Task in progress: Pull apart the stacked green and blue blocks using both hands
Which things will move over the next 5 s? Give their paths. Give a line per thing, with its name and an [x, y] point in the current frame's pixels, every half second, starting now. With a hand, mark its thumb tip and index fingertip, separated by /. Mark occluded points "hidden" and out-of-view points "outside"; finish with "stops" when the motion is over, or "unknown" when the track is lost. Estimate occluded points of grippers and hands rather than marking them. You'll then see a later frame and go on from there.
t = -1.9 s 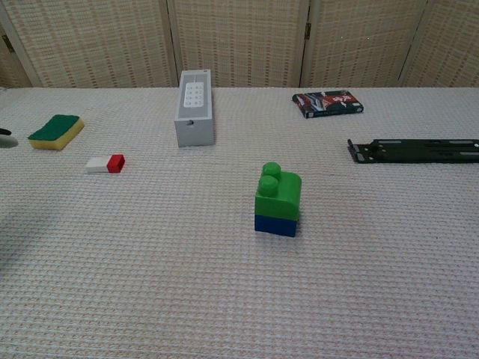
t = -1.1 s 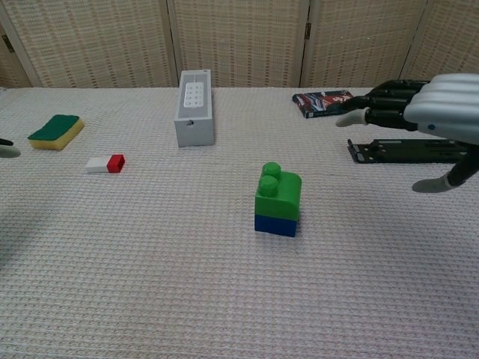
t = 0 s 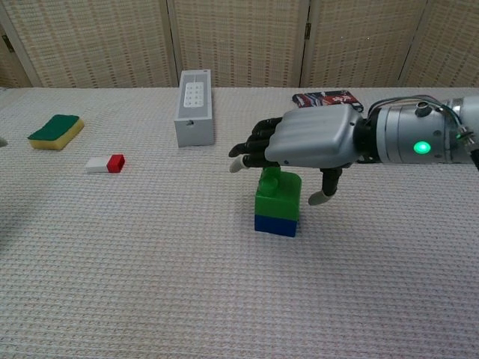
green toy block: [278, 192] [278, 192] [282, 193] [280, 192] [274, 188] [266, 180] [250, 169] [234, 161] [221, 168] [210, 171] [205, 172]
blue toy block: [277, 213] [277, 213] [279, 214] [277, 213] [270, 209] [260, 203] [243, 197] [227, 194] [213, 200] [201, 205] [194, 205]
left robot hand: [0, 206]/[7, 144] [0, 204]/[6, 141] [0, 204]/[5, 141] [0, 204]/[4, 141] [0, 203]/[6, 139] [0, 196]/[30, 136] [53, 184]/[106, 129] [95, 194]/[150, 151] [116, 208]/[175, 169] [136, 218]/[197, 179] [149, 223]/[209, 184]
right robot hand: [309, 201]/[231, 170] [308, 209]/[232, 180] [305, 208]/[253, 189] [301, 206]/[258, 191] [294, 203]/[251, 185] [287, 196]/[243, 176] [275, 188]/[225, 165] [261, 183]/[206, 158] [247, 190]/[192, 163] [235, 195]/[182, 167] [231, 197]/[178, 168]

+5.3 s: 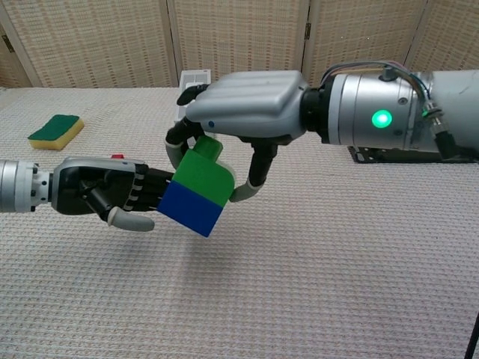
green toy block: [204, 173] [205, 174] [207, 173] [205, 172] [201, 172] [200, 173] [198, 174] [197, 173] [199, 163] [207, 137] [270, 106]
blue toy block: [192, 204] [191, 206] [195, 206] [194, 203] [191, 204] [189, 204] [188, 205] [188, 203] [187, 199] [183, 193] [160, 178]
left robot hand: [153, 224]/[212, 187] [150, 225]/[210, 189] [147, 224]/[207, 189] [145, 223]/[204, 191] [152, 217]/[204, 188] [157, 212]/[203, 184] [161, 212]/[202, 184] [162, 206]/[194, 179] [159, 199]/[187, 175] [154, 193]/[180, 169] [134, 181]/[162, 154]
right robot hand: [230, 197]/[179, 168] [230, 198]/[179, 170] [232, 197]/[181, 170] [230, 193]/[178, 169] [226, 194]/[175, 169] [224, 195]/[174, 169] [222, 196]/[173, 170] [220, 195]/[172, 168] [221, 186]/[175, 156] [229, 162]/[182, 126] [291, 133]/[245, 93]

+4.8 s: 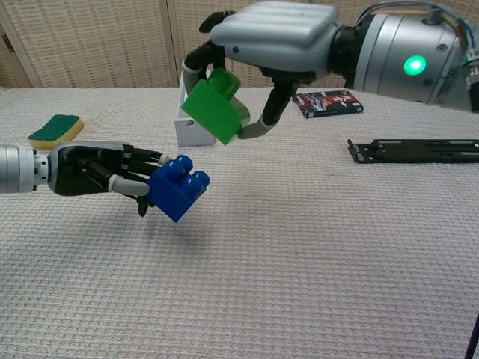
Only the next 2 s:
green toy block: [217, 108] [350, 103] [395, 151] [373, 163] [324, 165]
blue toy block: [177, 188] [136, 162] [84, 152] [72, 150] [104, 170]
left robot hand: [149, 189]/[175, 165] [112, 168]/[142, 137] [63, 165]/[95, 131] [47, 162]/[75, 122] [41, 169]/[74, 106]
right robot hand: [239, 135]/[190, 93] [368, 130]/[326, 93] [412, 171]/[371, 139] [400, 180]/[359, 146] [413, 178]/[355, 119]

